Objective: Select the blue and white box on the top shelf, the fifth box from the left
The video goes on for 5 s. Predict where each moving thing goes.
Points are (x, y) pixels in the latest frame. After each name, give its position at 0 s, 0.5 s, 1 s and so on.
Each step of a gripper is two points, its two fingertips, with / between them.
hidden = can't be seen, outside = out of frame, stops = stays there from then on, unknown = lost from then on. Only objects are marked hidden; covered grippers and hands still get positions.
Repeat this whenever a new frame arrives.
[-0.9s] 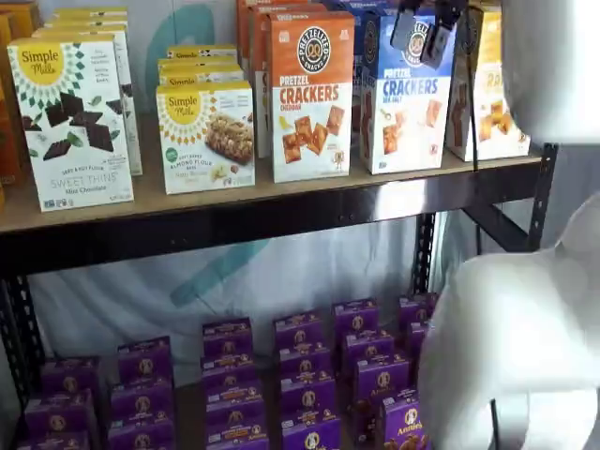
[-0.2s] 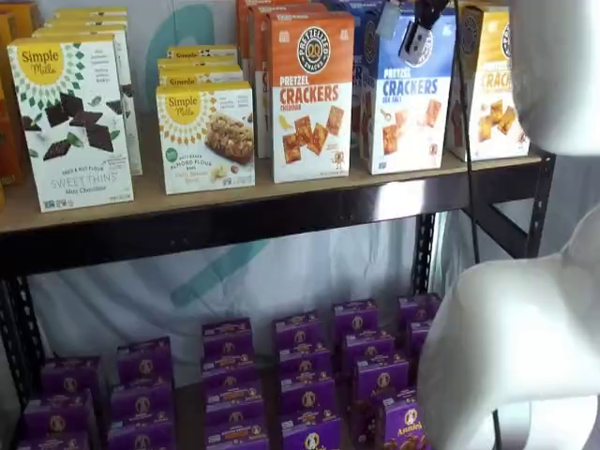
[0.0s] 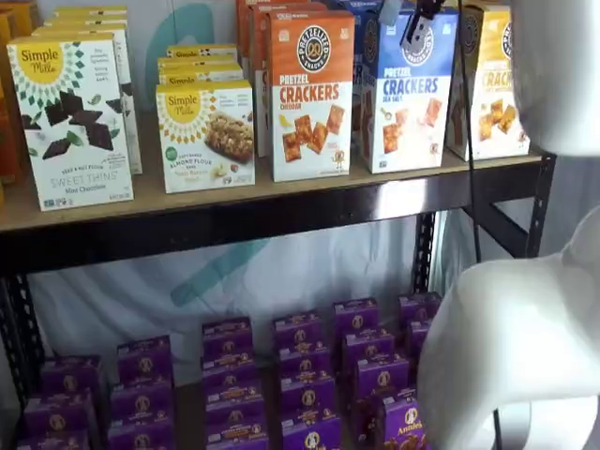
blue and white pretzel crackers box: (407, 91) (407, 91) (407, 91) (407, 91) (407, 91) (408, 92) (409, 93) (410, 92) (417, 95) (429, 100) (441, 106)
black two-finger gripper: (410, 51)/(385, 24) (404, 36)/(393, 16) (403, 39)/(392, 17) (408, 43)/(393, 14) (413, 48)/(395, 15) (417, 54)/(397, 19) (416, 59)/(401, 32) (414, 62)/(402, 45) (423, 64)/(410, 50) (440, 65)/(425, 51) (456, 67)/(440, 53)

